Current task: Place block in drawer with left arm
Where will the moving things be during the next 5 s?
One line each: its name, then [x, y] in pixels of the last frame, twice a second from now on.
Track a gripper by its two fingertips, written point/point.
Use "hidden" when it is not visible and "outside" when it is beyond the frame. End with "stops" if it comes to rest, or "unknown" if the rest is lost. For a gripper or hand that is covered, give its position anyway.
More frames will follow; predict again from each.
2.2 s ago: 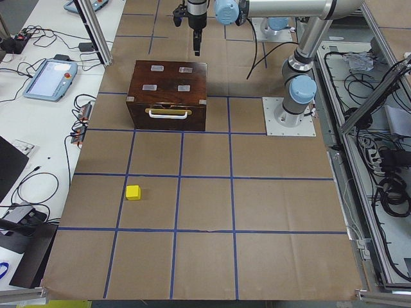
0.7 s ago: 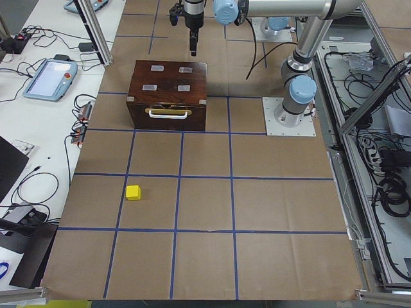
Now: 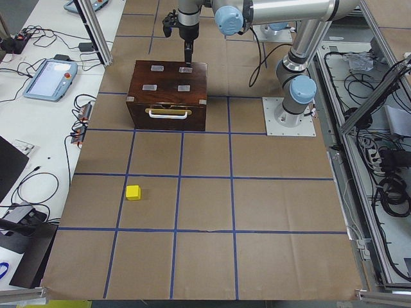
robot's left gripper: [189, 67]/[190, 53] [181, 87]/[182, 71] [166, 105]/[168, 87] [164, 116]/[166, 97] [164, 123]/[166, 103] [167, 127]/[169, 108] [168, 129]/[170, 111] [168, 132]/[170, 113] [169, 134]/[170, 115] [168, 134]/[169, 116] [166, 136]/[167, 118]

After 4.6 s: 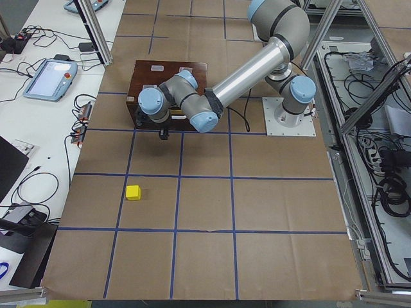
wooden drawer with white handle: [168, 110] [168, 111] [168, 112] [167, 114] [167, 115] [167, 118] [167, 120] [167, 122] [166, 124] stops
robot's left gripper: [167, 135]/[169, 116] [166, 136]/[167, 118] [165, 138]/[167, 120] [165, 141]/[167, 122] [166, 145]/[168, 127] [165, 150]/[166, 131] [161, 153]/[164, 135] [161, 157]/[163, 138] [162, 161]/[165, 142] [163, 164]/[166, 145] [159, 164]/[162, 145]

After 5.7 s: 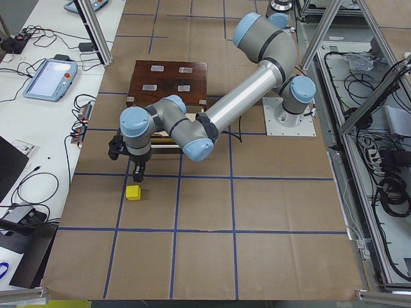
yellow block: [133, 193] [133, 193] [133, 193] [133, 193] [133, 192] [133, 190] [133, 188] [141, 174] [153, 152] [165, 129] [166, 125]
robot's left gripper: [140, 180]/[145, 160] [130, 196]/[135, 175] [126, 199]/[130, 178] [127, 196]/[130, 177] [129, 199]/[132, 180] [131, 197]/[132, 185] [129, 197]/[131, 185] [135, 183]/[137, 171] [153, 161]/[154, 149] [165, 137]/[165, 126] [164, 121]/[164, 111]

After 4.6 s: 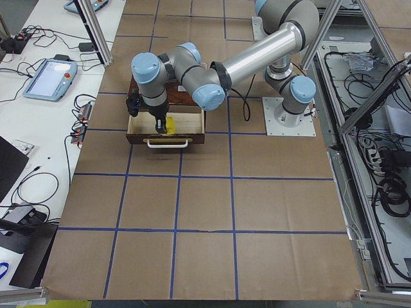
robot's left gripper: [165, 132]/[165, 121] [164, 122]/[164, 112] [162, 128]/[162, 119] [160, 129]/[161, 113] [162, 118]/[163, 102] [175, 95]/[175, 80] [187, 72]/[186, 58] [194, 57]/[193, 43] [197, 55]/[196, 42] stops

